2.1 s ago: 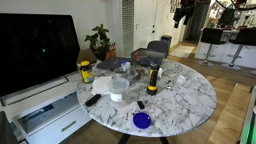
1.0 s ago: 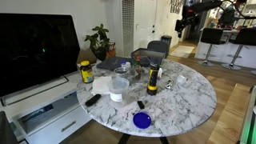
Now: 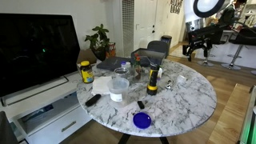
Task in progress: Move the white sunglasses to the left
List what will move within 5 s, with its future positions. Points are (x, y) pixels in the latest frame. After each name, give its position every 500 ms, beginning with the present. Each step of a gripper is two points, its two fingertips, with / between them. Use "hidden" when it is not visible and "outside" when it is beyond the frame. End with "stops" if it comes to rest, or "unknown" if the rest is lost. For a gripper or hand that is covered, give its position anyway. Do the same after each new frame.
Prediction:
gripper: (205, 57)/(191, 61) (201, 61)/(187, 65) (195, 72)/(179, 72) (187, 79)/(173, 77) (184, 79)/(170, 77) (179, 82)/(166, 78) (177, 83)/(166, 79) (174, 85)/(167, 83) (171, 85)/(169, 84) (170, 83)/(168, 82) (175, 83)/(173, 82)

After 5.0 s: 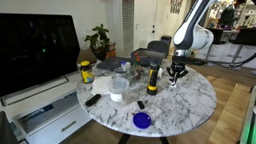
white sunglasses: (172, 82) (182, 79) (188, 77) (186, 78) (185, 83) (169, 85) (153, 87) (141, 84) (136, 86) (135, 88) (134, 89)
gripper: (175, 83)/(173, 82) (185, 80)/(183, 80) (190, 77)/(189, 77) (186, 77)/(185, 77) (188, 82)/(187, 83) (171, 85)/(171, 86) (155, 87)/(154, 88) (142, 83)/(141, 84) (136, 85)/(135, 86) (135, 88)/(134, 89) (134, 88)/(133, 89)

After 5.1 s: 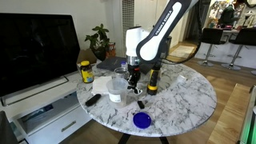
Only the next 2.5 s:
gripper: (135, 88)/(134, 89) (135, 87)/(134, 88) (133, 89)/(132, 90) (131, 87)/(130, 88) (131, 89)/(131, 90) (130, 78)/(128, 84)

